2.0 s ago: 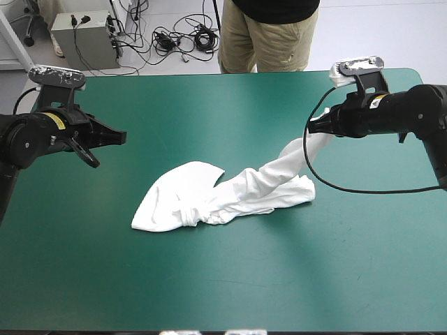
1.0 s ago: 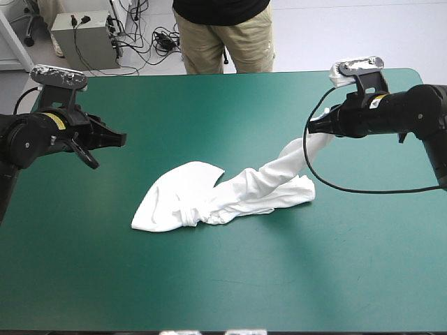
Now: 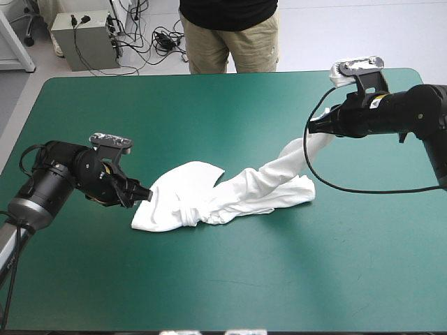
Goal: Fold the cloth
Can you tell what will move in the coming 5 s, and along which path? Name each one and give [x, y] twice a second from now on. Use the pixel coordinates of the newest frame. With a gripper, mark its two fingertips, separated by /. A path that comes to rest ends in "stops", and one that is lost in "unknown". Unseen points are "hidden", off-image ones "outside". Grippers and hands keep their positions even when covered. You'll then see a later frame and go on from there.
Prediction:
white T-shirt: [227, 189] [227, 190] [228, 190] [239, 180] [213, 134] [218, 149] [234, 184] [248, 213] stops
left gripper: [115, 183]/[140, 188] [124, 208]/[144, 213] [136, 223]/[146, 226] [130, 159]/[135, 160] [89, 70]/[96, 72] [101, 76]/[107, 78] [128, 107]/[134, 109] [151, 131]/[157, 134] [149, 122]/[162, 127] [147, 113]/[167, 120] [122, 110]/[151, 120]
right gripper: [330, 114]/[335, 113] [330, 116]/[335, 115] [330, 117]/[335, 116] [330, 117]/[335, 116] [337, 79]/[344, 77] [339, 88]/[346, 87] [339, 113]/[345, 113] [337, 135]/[343, 135] [327, 139]/[341, 139] [318, 144]/[339, 144] [329, 143]/[356, 143]

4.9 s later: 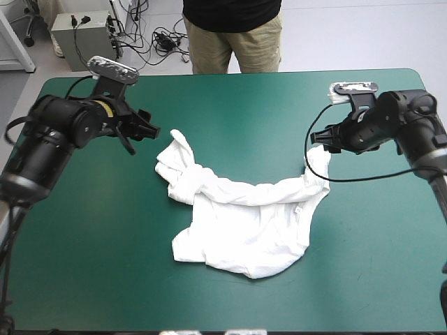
white T-shirt: [245, 213] [245, 213] [245, 213] [245, 213] [245, 213] [245, 213] [245, 213] [245, 210] [245, 207] [230, 159] [209, 94]
left gripper: [122, 105]/[150, 115] [124, 143]/[155, 157] [155, 202]/[179, 214] [174, 235]/[193, 246] [184, 253]/[191, 256] [186, 255]/[190, 258] [186, 255]/[190, 258] [183, 239]/[187, 242] [179, 217]/[183, 220] [137, 132]/[143, 135] [81, 22]/[89, 26]
right gripper: [325, 144]/[351, 144] [357, 132]/[389, 132] [356, 141]/[388, 140] [356, 142]/[388, 141] [355, 144]/[386, 142] [328, 160]/[354, 158] [316, 171]/[340, 170] [315, 174]/[331, 173] [316, 173]/[323, 172] [330, 114]/[337, 113] [349, 32]/[358, 32]

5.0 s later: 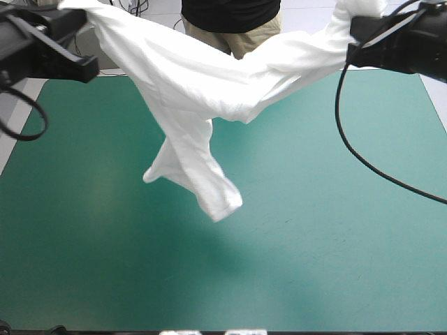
white T-shirt: [207, 87] [191, 89] [216, 129] [230, 184] [234, 205] stops
left gripper: [75, 11]/[84, 16] outside outside [165, 144]/[169, 147] [163, 147]/[167, 150] [158, 145]/[177, 151] [123, 129]/[151, 138] [151, 187]/[176, 198] [161, 235]/[182, 245] [160, 265]/[178, 273] [166, 274]/[171, 277]
right gripper: [351, 24]/[360, 24] outside outside [328, 121]/[333, 122] [315, 135]/[320, 135] [303, 144]/[322, 145] [334, 135]/[362, 135] [342, 136]/[370, 135] [344, 138]/[372, 138] stops

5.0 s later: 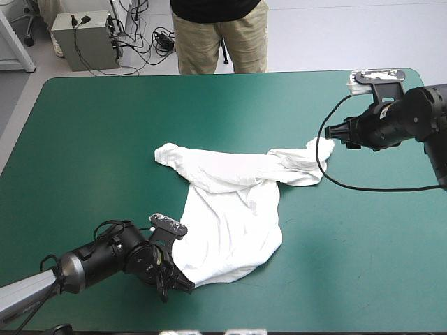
white T-shirt: [234, 206] [234, 206] [234, 206] [234, 206] [238, 198] [251, 159] [231, 89] [258, 160] [266, 205] [266, 222] [260, 219]
left gripper: [166, 275]/[170, 278] [166, 275]/[170, 278] [166, 275]/[170, 278] [166, 273]/[170, 276] [159, 238]/[163, 240] [139, 137]/[144, 140] outside outside [133, 176]/[138, 178] [138, 170]/[147, 173] [147, 159]/[165, 165]
right gripper: [344, 139]/[372, 138] [332, 153]/[357, 153] [319, 168]/[341, 168] [313, 176]/[328, 176] [320, 166]/[325, 166] [339, 133]/[344, 133] outside outside [346, 170]/[351, 170] [336, 165]/[346, 166] [320, 157]/[338, 157]

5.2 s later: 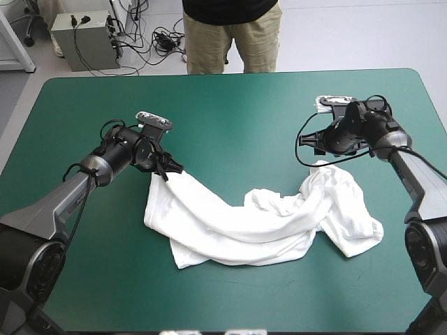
white T-shirt: [258, 218] [258, 218] [258, 218] [258, 218] [258, 218] [258, 218] [258, 218] [258, 218] [258, 215] [254, 195] [247, 136]
left gripper: [151, 155]/[171, 162] [126, 139]/[151, 147] [134, 165]/[159, 181] [149, 196]/[169, 209] [165, 226]/[177, 235] [180, 256]/[185, 260] [182, 260]/[186, 264] [182, 260]/[186, 264] [178, 240]/[183, 243] [157, 149]/[162, 152] [85, 41]/[92, 45]
right gripper: [314, 154]/[335, 154] [342, 146]/[370, 145] [382, 138]/[415, 137] [385, 153]/[418, 152] [380, 172]/[411, 172] [375, 191]/[405, 192] [365, 214]/[390, 218] [361, 220]/[380, 223] [363, 214]/[368, 215] [364, 167]/[370, 168] [383, 57]/[390, 57]

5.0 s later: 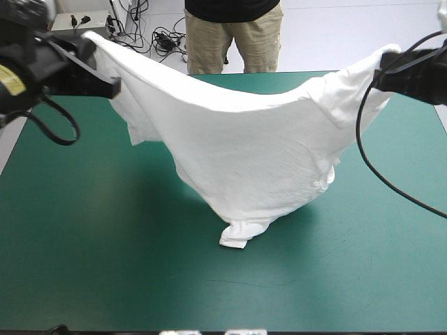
white T-shirt: [248, 136] [233, 143] [224, 160] [242, 207] [243, 205] [244, 211] [244, 211] [244, 211] [244, 211] [245, 210] [253, 206]
left gripper: [85, 41]/[92, 45] outside outside [107, 96]/[113, 99] [135, 119]/[140, 120] [137, 127]/[147, 128] [109, 118]/[135, 122] [79, 127]/[109, 133] [75, 143]/[107, 151] [78, 142]/[109, 150] [80, 142]/[111, 149]
right gripper: [383, 57]/[390, 57] outside outside [358, 63]/[364, 63] [318, 108]/[323, 108] [304, 127]/[313, 127] [313, 138]/[338, 138] [338, 181]/[364, 182] [342, 221]/[362, 222] [348, 225]/[360, 225] [364, 215]/[369, 216]

